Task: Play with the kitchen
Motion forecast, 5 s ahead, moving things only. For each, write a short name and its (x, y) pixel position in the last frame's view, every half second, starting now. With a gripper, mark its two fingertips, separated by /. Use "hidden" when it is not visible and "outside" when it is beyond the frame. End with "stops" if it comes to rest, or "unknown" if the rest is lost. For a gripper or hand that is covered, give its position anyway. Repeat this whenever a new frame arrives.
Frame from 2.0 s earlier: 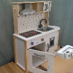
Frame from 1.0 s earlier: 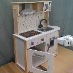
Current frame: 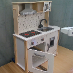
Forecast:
gripper: (61, 28)/(66, 27) (63, 26)/(69, 25) (64, 23)/(70, 23) (63, 20)/(69, 21) (62, 18)/(68, 19) (61, 16)/(67, 18) (60, 14)/(66, 18) (62, 12)/(67, 17) (63, 9)/(67, 15) (63, 7)/(65, 14) (62, 7)/(64, 13)

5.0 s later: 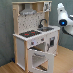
gripper: (62, 7)/(64, 13) (62, 5)/(63, 12) (62, 4)/(62, 11) (62, 4)/(61, 11) (61, 3)/(60, 10) (60, 5)/(59, 9) (59, 7)/(59, 7) (56, 6)/(56, 6) (53, 6)/(53, 6) (49, 6)/(49, 6) (46, 7)/(46, 7)

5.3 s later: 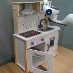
gripper: (44, 7)/(44, 7) (42, 6)/(42, 6) (44, 5)/(44, 5) (44, 2)/(44, 9) (45, 2)/(45, 9) (44, 3)/(45, 10) (43, 6)/(44, 12) (41, 6)/(44, 12) (40, 8)/(43, 13) (36, 13)/(40, 17) (33, 23)/(37, 25)

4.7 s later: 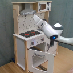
gripper: (35, 15)/(39, 19) (32, 25)/(36, 27) (32, 29)/(36, 32) (34, 33)/(36, 36) (35, 37)/(36, 41) (35, 42)/(36, 47) (36, 46)/(36, 51) (37, 50)/(37, 56) (39, 55)/(39, 61) (41, 57)/(41, 63) (44, 57)/(44, 64)

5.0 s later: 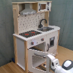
white toy oven door with window: (41, 63) (41, 63) (41, 63) (41, 62) (41, 61) (41, 60) (40, 59) (39, 58) (38, 57) (37, 56) (37, 56)
gripper: (44, 57)/(44, 64) (48, 58)/(48, 65) (49, 58)/(49, 64) (49, 60)/(49, 60) (50, 57)/(50, 57) (47, 54)/(47, 54) (47, 51)/(47, 51) (46, 49)/(46, 49) (45, 46)/(45, 46) (44, 46)/(44, 46) (44, 43)/(44, 48)

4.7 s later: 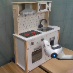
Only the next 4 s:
gripper: (44, 46)/(44, 46) (44, 43)/(45, 49) (45, 44)/(46, 49) (45, 44)/(46, 49) (44, 43)/(47, 47) (44, 42)/(47, 46) (43, 43)/(47, 46) (43, 45)/(48, 47) (43, 48)/(48, 49)

